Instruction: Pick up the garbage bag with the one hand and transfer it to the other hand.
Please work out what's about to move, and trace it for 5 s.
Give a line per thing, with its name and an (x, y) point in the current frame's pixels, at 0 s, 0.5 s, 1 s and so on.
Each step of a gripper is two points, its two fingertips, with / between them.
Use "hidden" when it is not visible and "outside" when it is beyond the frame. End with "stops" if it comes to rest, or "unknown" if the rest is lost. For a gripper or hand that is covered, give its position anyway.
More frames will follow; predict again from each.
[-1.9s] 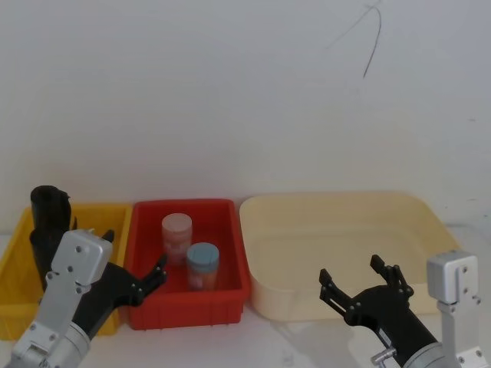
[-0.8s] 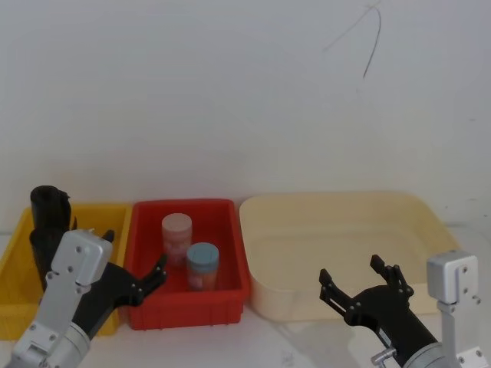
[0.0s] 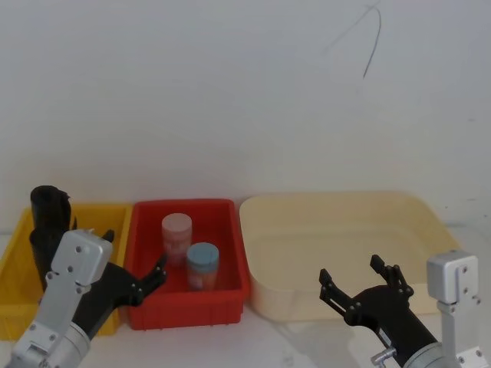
left gripper: (110, 234)/(163, 259) (110, 234)/(163, 259) (96, 217)/(149, 242) (82, 199)/(136, 226) (66, 189)/(119, 215) (41, 203)/(90, 231) (15, 218)/(61, 246) (5, 222)/(54, 251) (36, 219)/(81, 247) (51, 224)/(94, 251) (53, 225)/(96, 252)
right gripper: (324, 273)/(375, 259) (324, 273)/(375, 259) (284, 247)/(334, 233) (244, 220)/(293, 207) (209, 199)/(258, 185) (197, 198)/(245, 185) (185, 198)/(233, 184) (180, 199)/(227, 186) (180, 202)/(228, 190) (179, 204)/(225, 192) (180, 222)/(225, 208)

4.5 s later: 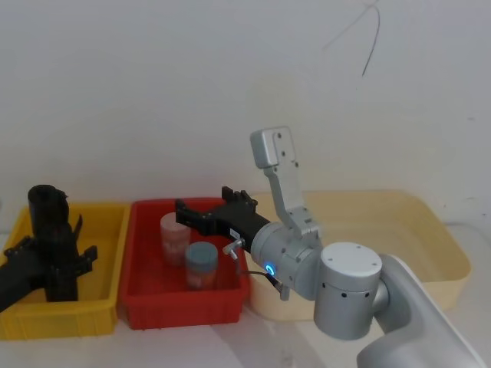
black garbage bag roll: (58, 267) (60, 266) (62, 266) (62, 265) (62, 265) (62, 265) (62, 265) (62, 265) (64, 265) (64, 265) (70, 246)
toothpick jar with blue lid: (203, 267) (203, 267) (203, 267) (203, 267) (203, 267) (201, 267) (198, 267) (197, 267) (197, 267) (197, 267) (205, 233)
left gripper: (51, 224)/(94, 251) (53, 225)/(96, 252) (56, 226)/(98, 253) (57, 227)/(99, 253) (57, 227)/(99, 253) (57, 227)/(99, 253) (57, 227)/(98, 253) (60, 228)/(96, 251) (64, 232)/(91, 249) (64, 232)/(89, 249) (72, 211)/(98, 229)
right gripper: (179, 204)/(225, 192) (180, 222)/(225, 208) (182, 240)/(225, 224) (181, 251)/(223, 234) (178, 257)/(220, 240) (177, 261)/(215, 244) (179, 258)/(209, 245) (179, 258)/(208, 245) (179, 258)/(208, 245) (179, 258)/(208, 245) (189, 219)/(219, 209)

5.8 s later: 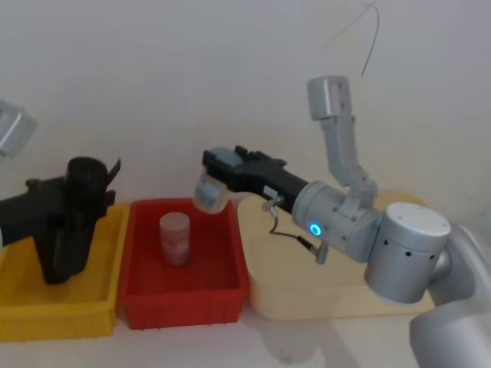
black garbage bag roll: (80, 215) (100, 167) (138, 135) (164, 127) (185, 123) (199, 120) stops
toothpick jar with blue lid: (217, 180) (264, 160) (305, 163) (301, 195) (286, 235) (278, 258) stops
left gripper: (86, 179)/(112, 197) (104, 134)/(129, 150) (137, 102)/(162, 117) (161, 94)/(186, 108) (182, 90)/(206, 103) (195, 87)/(219, 100) stops
right gripper: (206, 156)/(238, 151) (252, 137)/(285, 133) (292, 142)/(325, 138) (305, 150)/(342, 146) (311, 157)/(354, 154) (310, 161)/(356, 157) (285, 160)/(330, 153) (244, 164)/(287, 151) (215, 167)/(260, 147) (201, 161)/(249, 139) (189, 154)/(236, 133)

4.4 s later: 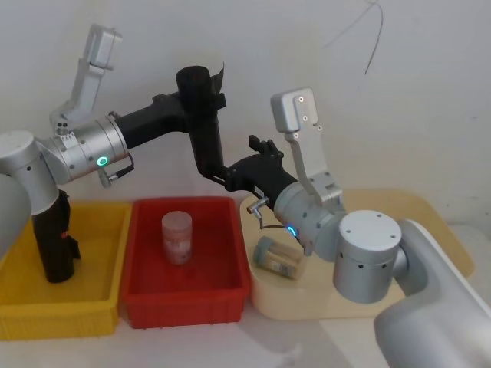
black garbage bag roll: (202, 120) (201, 120) (201, 120) (200, 121) (199, 121) (197, 122) (195, 122) (193, 122) (211, 117) (246, 113) (285, 106)
right gripper: (203, 163)/(252, 140) (191, 155)/(238, 134) (179, 148)/(225, 128) (170, 142)/(213, 123) (173, 139)/(208, 125) (176, 136)/(204, 127) (173, 136)/(203, 127) (172, 136)/(201, 127) (190, 131)/(220, 121) (227, 125)/(256, 117) (266, 117)/(295, 111)

